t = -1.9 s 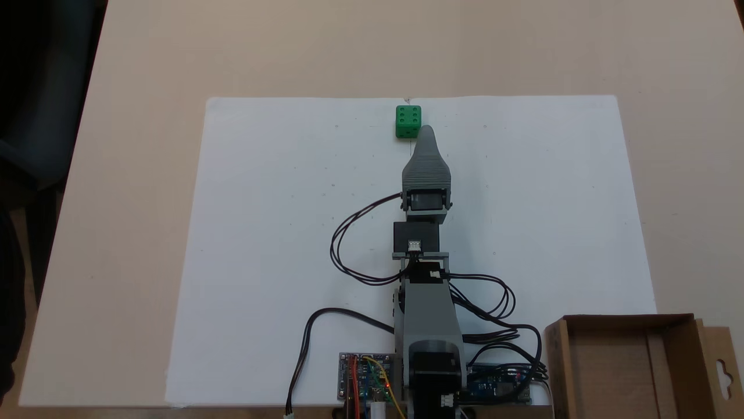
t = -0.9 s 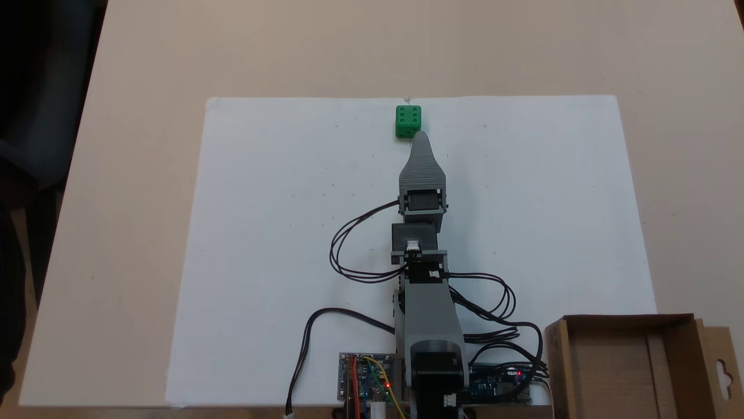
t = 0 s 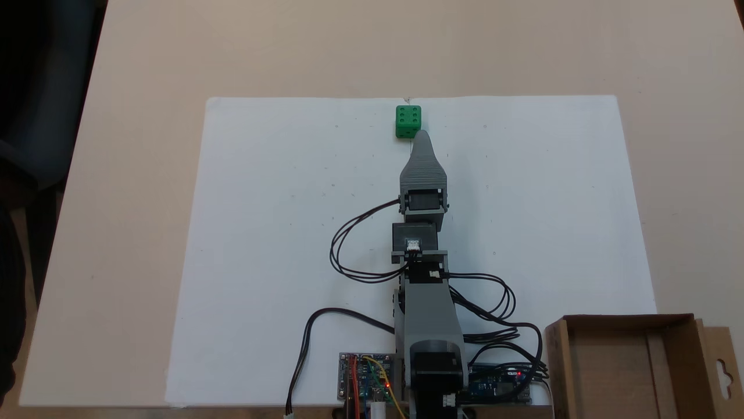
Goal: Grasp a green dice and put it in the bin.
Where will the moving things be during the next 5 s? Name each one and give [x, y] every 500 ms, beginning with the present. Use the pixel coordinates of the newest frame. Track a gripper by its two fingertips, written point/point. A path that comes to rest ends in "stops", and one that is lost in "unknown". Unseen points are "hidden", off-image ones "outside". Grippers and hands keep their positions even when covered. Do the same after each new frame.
gripper: [427, 133]/[422, 139] [430, 45]/[425, 72] [418, 1]/[418, 47] outside/[413, 42] [398, 14]/[407, 55] [402, 33]/[410, 72] [402, 42]/[409, 79] [405, 47]/[409, 84] [405, 49]/[408, 85] [405, 52]/[409, 88] [406, 64]/[409, 88]

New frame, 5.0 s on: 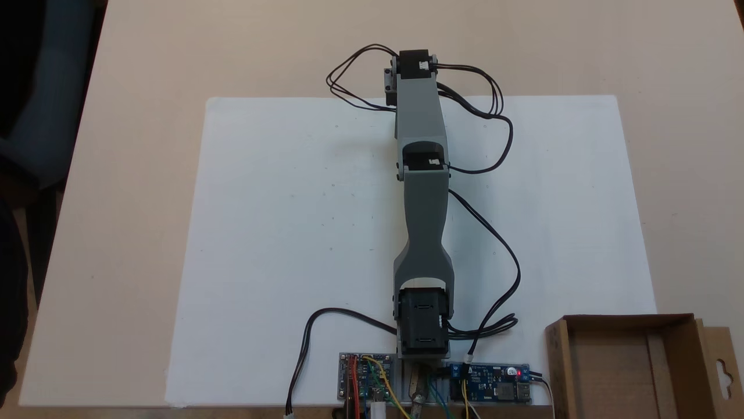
gripper: [406, 64]/[409, 88] [409, 67]/[411, 86] [465, 27]/[463, 49] [678, 76]/[658, 98] outside outside/[743, 374] outside/[720, 376] outside/[740, 352] [713, 54]/[672, 98] [474, 20]/[468, 64] [432, 75]/[432, 108]

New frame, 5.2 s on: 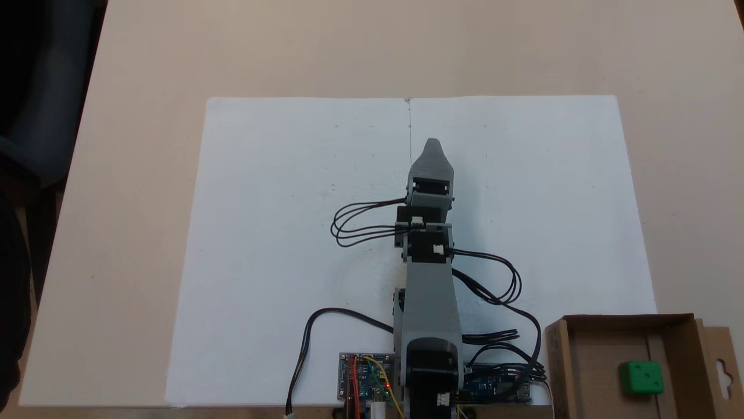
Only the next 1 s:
gripper: [428, 102]/[427, 130] [427, 134]/[425, 155] [430, 131]/[428, 142]

